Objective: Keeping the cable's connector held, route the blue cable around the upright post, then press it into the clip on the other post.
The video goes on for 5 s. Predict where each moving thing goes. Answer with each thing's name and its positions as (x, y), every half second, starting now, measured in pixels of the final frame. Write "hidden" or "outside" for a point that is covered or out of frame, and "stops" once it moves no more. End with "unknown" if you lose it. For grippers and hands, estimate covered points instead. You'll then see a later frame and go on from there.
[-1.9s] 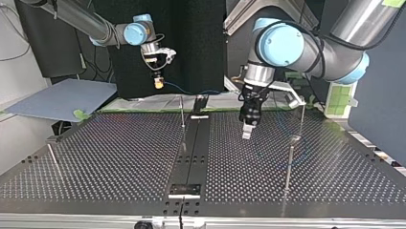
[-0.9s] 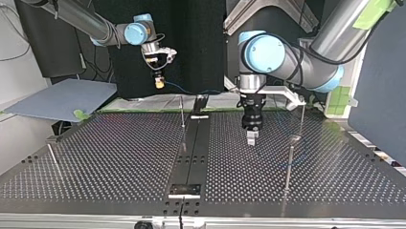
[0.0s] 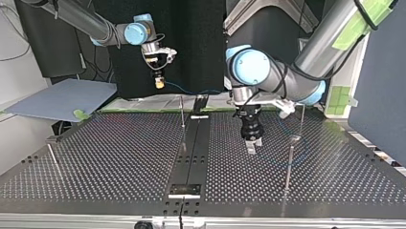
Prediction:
robot's left gripper: (254, 147) (260, 151) (262, 157) (270, 163) (270, 164) (267, 160) (260, 152) (256, 146) (255, 134) (254, 131) (251, 123)

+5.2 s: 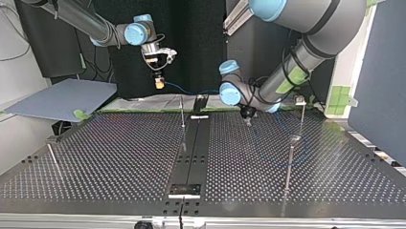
robot's left gripper: (251, 119) (251, 113) (250, 107) (245, 100) (238, 95) (231, 92) (224, 89) (215, 90) (205, 91) (200, 92) (198, 93)

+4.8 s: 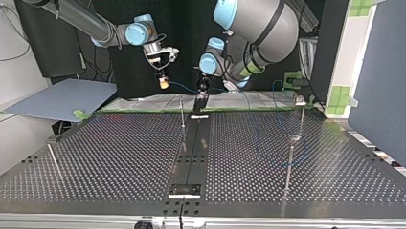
robot's left gripper: (200, 93) (193, 94) (191, 95) (191, 94) (191, 93) (192, 93) (192, 93) (194, 93) (193, 94) stops
robot's right gripper: (165, 83) (166, 82) (165, 83) (165, 83) (165, 83) (165, 83) (165, 83) (163, 83) (161, 83) (158, 89) (159, 92)

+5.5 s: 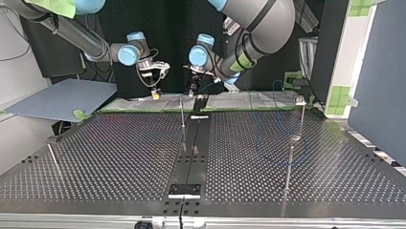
robot's left gripper: (190, 95) (188, 98) (187, 98) (187, 96) (192, 101) (191, 102) (192, 102) (191, 103) (191, 108) (189, 115) (197, 116)
robot's right gripper: (157, 94) (156, 97) (151, 100) (149, 99) (150, 99) (150, 99) (151, 100) (153, 99) (150, 102) (149, 106) (144, 110)

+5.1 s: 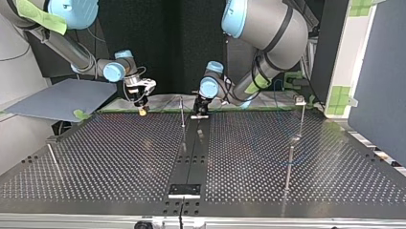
robot's left gripper: (198, 116) (194, 117) (196, 117) (195, 109) (199, 98) (199, 100) (195, 94) (190, 92) stops

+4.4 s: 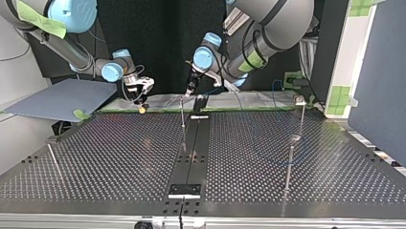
blue cable with connector: (246, 120) (246, 120) (246, 120) (246, 120) (246, 120) (246, 120) (247, 120) (246, 120) (245, 120) (241, 120) (237, 122)
robot's left gripper: (187, 92) (187, 92) (186, 91) (187, 90) (191, 89) (196, 85) (203, 76) (210, 66) (217, 55) (221, 50) (217, 52)
robot's right gripper: (144, 108) (143, 107) (142, 107) (142, 107) (142, 107) (144, 107) (145, 106) (144, 106) (139, 106) (129, 109) (119, 115)

